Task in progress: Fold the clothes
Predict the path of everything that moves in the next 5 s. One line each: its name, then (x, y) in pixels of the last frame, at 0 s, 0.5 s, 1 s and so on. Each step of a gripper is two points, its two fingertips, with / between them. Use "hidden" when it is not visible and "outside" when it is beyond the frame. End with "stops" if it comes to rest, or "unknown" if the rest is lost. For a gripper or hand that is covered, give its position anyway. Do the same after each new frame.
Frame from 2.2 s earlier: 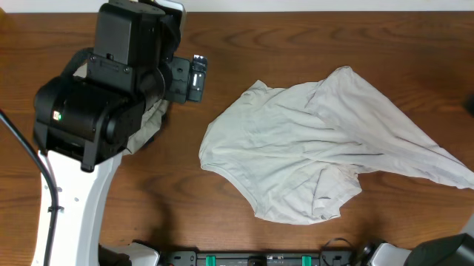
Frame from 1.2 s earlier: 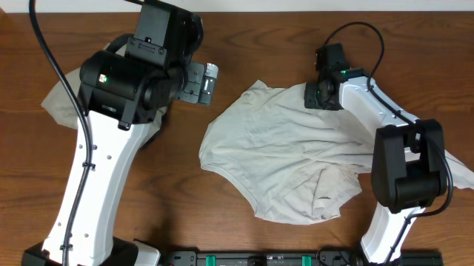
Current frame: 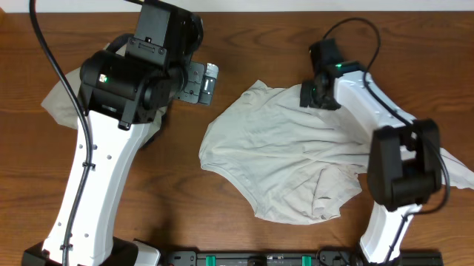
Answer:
light grey T-shirt: (317, 145) (317, 145) (322, 139) (320, 143) (317, 146) (317, 146) (314, 139) (307, 121) (305, 117) (305, 117) (296, 120)
robot's left gripper: (161, 66)/(206, 78) (161, 66)/(206, 78) (161, 65)/(206, 77) (162, 65)/(207, 77) (221, 91)/(224, 92) (251, 133)/(252, 133) (259, 111)/(259, 111) (222, 40)/(229, 43) (224, 76)/(230, 78) (245, 137)/(246, 137) (235, 163)/(236, 163)
robot's right gripper: (304, 101)/(320, 103) (315, 107)/(315, 107) (366, 56)/(366, 56) (460, 42)/outside (392, 66)/(406, 74) (385, 79)/(399, 87) (387, 82)/(401, 89) (379, 88)/(394, 96) (361, 110)/(380, 118) stops

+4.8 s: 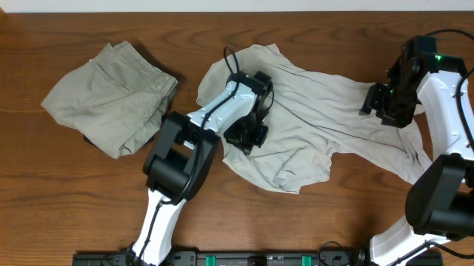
light grey T-shirt: (305, 117) (282, 124) (276, 126) stops
robot's left gripper: (249, 153)/(249, 153) (197, 155)/(198, 155) (167, 132)/(168, 132) (178, 130)/(186, 131) (213, 155)/(227, 161) (249, 180)/(264, 192) (251, 182)/(264, 192) (253, 184)/(259, 188) (256, 185)/(269, 199) (247, 183)/(248, 184) (225, 162)/(225, 162)
robot's right gripper: (360, 112)/(380, 121) (360, 112)/(380, 120) (355, 121)/(370, 126) (368, 101)/(372, 103) (390, 80)/(405, 90) (397, 72)/(417, 85) (389, 91)/(409, 105) (388, 92)/(409, 105) (388, 93)/(409, 106) (390, 93)/(411, 106) (374, 130)/(393, 142)

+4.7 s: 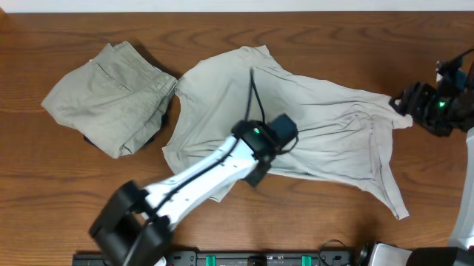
robot's left gripper: (241, 167)/(242, 167) (222, 161)/(223, 161) (218, 161)/(219, 162) (206, 154)/(207, 154) stops
robot's right gripper: (391, 101)/(411, 114) (352, 154)/(373, 165) (374, 176)/(380, 179) (387, 154)/(397, 163) (346, 182)/(358, 189) (399, 173)/(410, 184) (364, 176)/(378, 187) (382, 198)/(395, 211) (376, 182)/(387, 194) (365, 195)/(377, 209) (390, 184)/(400, 198)

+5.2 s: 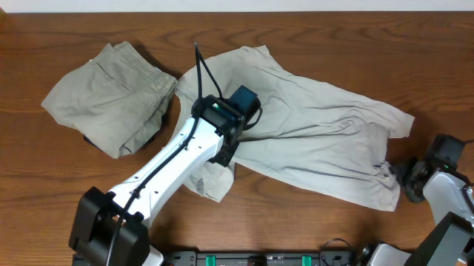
light grey T-shirt: (284, 128) (284, 129) (284, 129) (284, 129) (282, 126) (280, 132) (279, 143) (278, 155) (322, 148) (321, 115) (336, 119)
robot's left gripper: (207, 150)/(208, 150) (207, 150)/(208, 150) (207, 149)/(208, 150) (207, 149)/(208, 150) (206, 150)/(207, 151) (209, 97)/(210, 98) (164, 67)/(166, 68) (129, 103)/(131, 104) (195, 69)/(197, 70) (213, 43)/(214, 43) (224, 63)/(225, 64)
robot's right gripper: (398, 168)/(410, 186) (384, 167)/(397, 183) (374, 187)/(388, 207) (375, 202)/(384, 216) (383, 205)/(383, 205) (459, 112)/(459, 112) outside outside outside outside outside

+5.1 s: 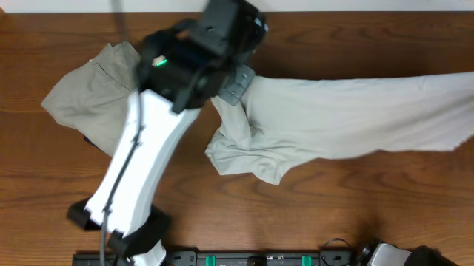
light grey T-shirt: (341, 121) (355, 136) (367, 154) (365, 154) (364, 154) (364, 154) (361, 149) (352, 138) (323, 118) (269, 101) (281, 126)
robot's left gripper: (230, 72)/(231, 72) (236, 86)/(245, 91) (231, 92)/(246, 100) (271, 125)/(286, 135) (286, 142)/(300, 152) (301, 151)/(303, 152) (278, 99)/(279, 99) (240, 73)/(241, 74) (184, 36)/(186, 36) (61, 46)/(63, 46) (102, 54)/(104, 54)

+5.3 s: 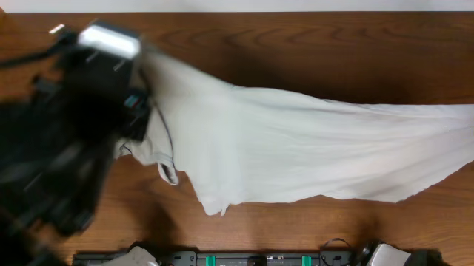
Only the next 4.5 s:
light grey T-shirt: (287, 140) (302, 138) (311, 140) (319, 141) (311, 138) (308, 137) (308, 137) (308, 137) (310, 130) (313, 122)
robot's left gripper: (128, 41)/(130, 42) (171, 26)/(173, 27) (123, 71)/(124, 72) (187, 5)/(189, 6) outside/(219, 8) (131, 4)/(179, 21) (152, 50)/(176, 56) (173, 72)/(183, 75) (174, 70)/(184, 73) (169, 66)/(190, 72)
robot's right gripper: outside outside outside outside (463, 35)/outside (470, 51)/outside outside (392, 87)/(392, 87) (367, 85)/(367, 85) (362, 52)/(367, 56)

